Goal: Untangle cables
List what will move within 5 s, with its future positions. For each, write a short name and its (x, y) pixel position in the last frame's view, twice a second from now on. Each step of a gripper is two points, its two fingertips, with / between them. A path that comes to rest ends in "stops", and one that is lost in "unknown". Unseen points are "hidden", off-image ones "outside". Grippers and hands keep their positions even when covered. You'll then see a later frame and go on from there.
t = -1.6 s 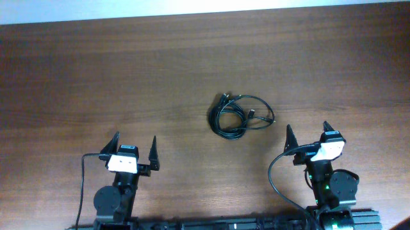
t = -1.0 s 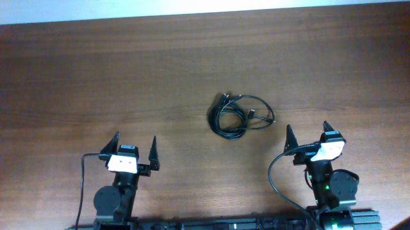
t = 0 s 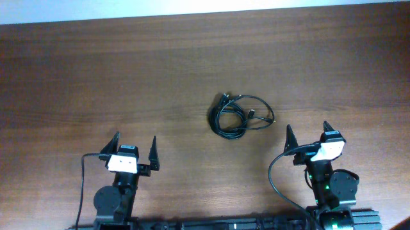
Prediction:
thin black cable: (243, 115) (243, 115) (243, 115) (243, 115) (243, 115) (243, 115) (243, 123) (245, 136) (242, 137) (239, 134) (233, 132)
robot's left gripper: (120, 132)/(154, 137) (119, 132)/(154, 136) (127, 119)/(160, 124) (147, 105)/(176, 112) (191, 109)/(213, 115) (213, 127)/(226, 128) (216, 131)/(227, 130) (220, 124)/(220, 124) (220, 115)/(220, 115) (222, 115)/(222, 115) (214, 110)/(214, 110)
robot's right gripper: (290, 126)/(323, 123) (290, 126)/(323, 123) (290, 126)/(323, 123) (290, 126)/(323, 123) (289, 126)/(323, 123) (289, 126)/(323, 123) (289, 126)/(323, 123) (289, 126)/(323, 123) (288, 126)/(320, 123) (270, 135)/(295, 134) (256, 120)/(272, 117)

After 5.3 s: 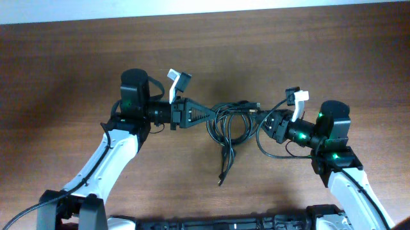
short black cable: (230, 123) (218, 122) (188, 108) (176, 98) (172, 97) stops
thin black cable: (231, 135) (255, 132) (269, 128) (262, 121) (257, 132) (259, 135) (258, 135) (255, 126) (251, 109) (248, 99) (250, 108)
long black cable: (231, 124) (246, 128) (251, 123) (240, 122) (237, 129) (238, 131) (237, 130) (236, 123) (233, 110) (231, 103) (234, 111)
robot's left gripper: (214, 115)/(214, 115) (212, 111)/(212, 111) (131, 97)/(131, 97) (133, 86)/(150, 81) (225, 123)/(239, 129) (240, 134)/(256, 145) (255, 132)/(264, 146) (262, 144)/(264, 149) (261, 145)/(262, 147) (239, 102)/(239, 102) (236, 108)/(236, 108)
robot's right gripper: (254, 115)/(258, 113) (296, 139)/(297, 139) (314, 144)/(315, 144) (294, 114)/(294, 114) (282, 135)/(282, 135) (286, 115)/(300, 121) (316, 116)/(331, 126) (316, 117)/(331, 126) (316, 117)/(331, 127) (289, 116)/(304, 119) (278, 105)/(287, 103)

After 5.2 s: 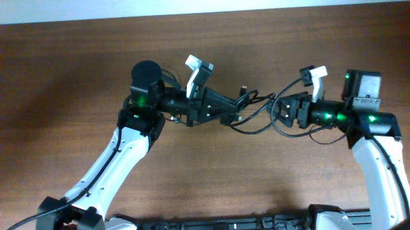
short black cable: (172, 97) (169, 102) (164, 111) (161, 115) (160, 116) (160, 116) (160, 118) (171, 119) (178, 121) (183, 121) (187, 121)
thin black cable: (251, 111) (216, 97) (191, 111) (220, 123) (217, 123) (218, 123) (218, 123) (220, 112) (223, 109) (224, 110) (232, 111)
long black cable: (234, 114) (208, 107) (191, 125) (209, 134) (208, 136) (209, 137) (208, 136) (211, 127) (215, 124) (217, 125) (220, 127)
robot's left gripper: (236, 109)/(236, 109) (220, 62)/(220, 62) (184, 93)/(184, 93) (175, 111)/(199, 108) (183, 123)/(196, 126) (182, 123)/(199, 127) (185, 135)/(190, 137) (197, 125)/(197, 125) (203, 129)/(203, 129) (203, 129)/(203, 129) (209, 132)/(209, 132)
robot's right gripper: (266, 106)/(275, 101) (248, 114)/(259, 107) (259, 111)/(277, 110) (246, 111)/(264, 106) (240, 117)/(257, 113) (240, 117)/(257, 113) (240, 117)/(257, 114) (239, 118)/(256, 114) (238, 109)/(244, 108) stops

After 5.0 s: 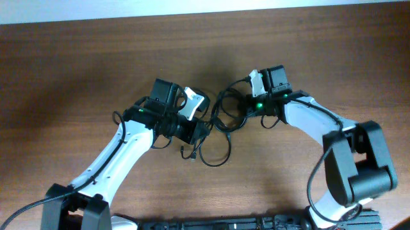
short black cable: (188, 121) (166, 112) (160, 108) (158, 105) stops
thin black cable: (229, 111) (268, 108) (266, 112) (238, 151) (236, 154) (242, 152) (277, 135) (313, 119) (344, 113) (363, 126) (353, 111)
long black cable: (220, 128) (219, 122) (221, 115) (214, 148) (214, 148) (213, 147) (207, 139) (201, 131) (197, 125) stops
robot's left gripper: (209, 132)/(209, 132) (181, 126)/(181, 126) (154, 78)/(162, 77) (186, 104)/(208, 107) (185, 124)/(204, 126) (134, 127)/(157, 118) stops
robot's right gripper: (238, 106)/(246, 105) (288, 112)/(288, 112) (287, 107)/(288, 107) (254, 121)/(260, 118) (257, 133)/(270, 130) (213, 151)/(224, 149) (200, 146)/(202, 146) (289, 46)/(289, 46) (350, 80)/(350, 80) (383, 81)/(391, 88) (270, 86)/(285, 86)

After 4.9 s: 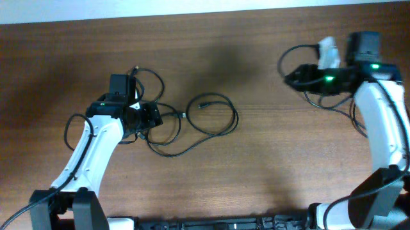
thin black cable: (351, 111) (366, 113) stops
long black cable: (197, 125) (197, 125) (198, 126) (233, 122) (279, 114) (272, 119) (269, 120) (269, 120) (269, 120) (269, 119) (281, 118)
robot's left gripper: (134, 128)/(159, 118) (132, 128)/(156, 118) (131, 128)/(156, 118) (131, 128)/(156, 118) (131, 128)/(156, 118) (131, 128)/(156, 118) (107, 135)/(133, 118) stops
robot's right gripper: (284, 81)/(298, 83) (233, 119)/(248, 117) (230, 125)/(236, 125) (278, 102)/(278, 102) outside (302, 79)/(330, 88) (206, 143)/(220, 123) (197, 157)/(204, 143) (199, 155)/(203, 146) (204, 152)/(204, 152) (222, 97)/(222, 97)

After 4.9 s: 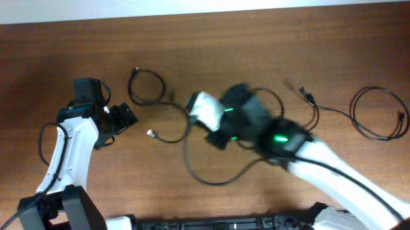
short black cable: (158, 105) (158, 105) (158, 105) (158, 105) (160, 106) (164, 108) (173, 113) (190, 120) (207, 127) (279, 100) (372, 54)
long black cable: (269, 118) (328, 118) (345, 125) (345, 130) stops
robot's left gripper: (107, 138)/(133, 120) (107, 138)/(133, 120) (107, 138)/(133, 120) (139, 105)/(168, 101) (126, 94)/(154, 85) (140, 96)/(152, 93) (210, 110)/(211, 110) (168, 100)/(193, 104) (143, 107)/(168, 104) stops
robot's right gripper: (194, 121)/(194, 121) (374, 67)/(374, 67) (363, 76)/(381, 88) (277, 95)/(294, 99) (269, 104)/(287, 106) (270, 105)/(286, 107) (273, 105)/(291, 107) (260, 113)/(278, 114) (247, 121)/(251, 121) (295, 64)/(295, 64) outside

